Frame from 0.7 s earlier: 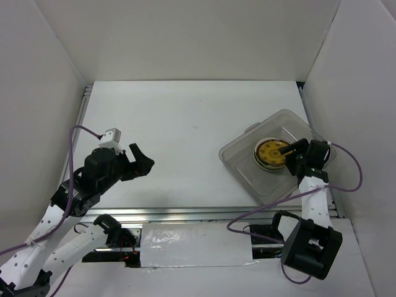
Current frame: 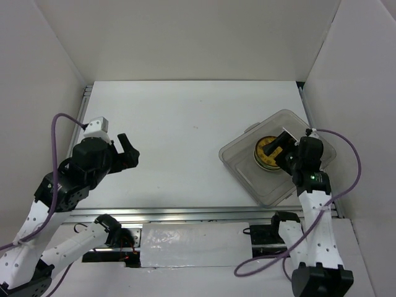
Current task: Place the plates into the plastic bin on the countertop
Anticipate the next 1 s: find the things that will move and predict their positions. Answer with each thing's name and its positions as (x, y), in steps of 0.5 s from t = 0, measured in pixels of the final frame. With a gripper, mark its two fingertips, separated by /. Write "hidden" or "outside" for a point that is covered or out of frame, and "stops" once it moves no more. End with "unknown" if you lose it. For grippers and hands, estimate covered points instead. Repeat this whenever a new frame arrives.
robot's left gripper: (115, 156)/(139, 151) (77, 150)/(104, 140) (63, 177)/(88, 168)
robot's right gripper: (263, 146)/(279, 159) (302, 143)/(327, 148) (330, 189)/(352, 188)

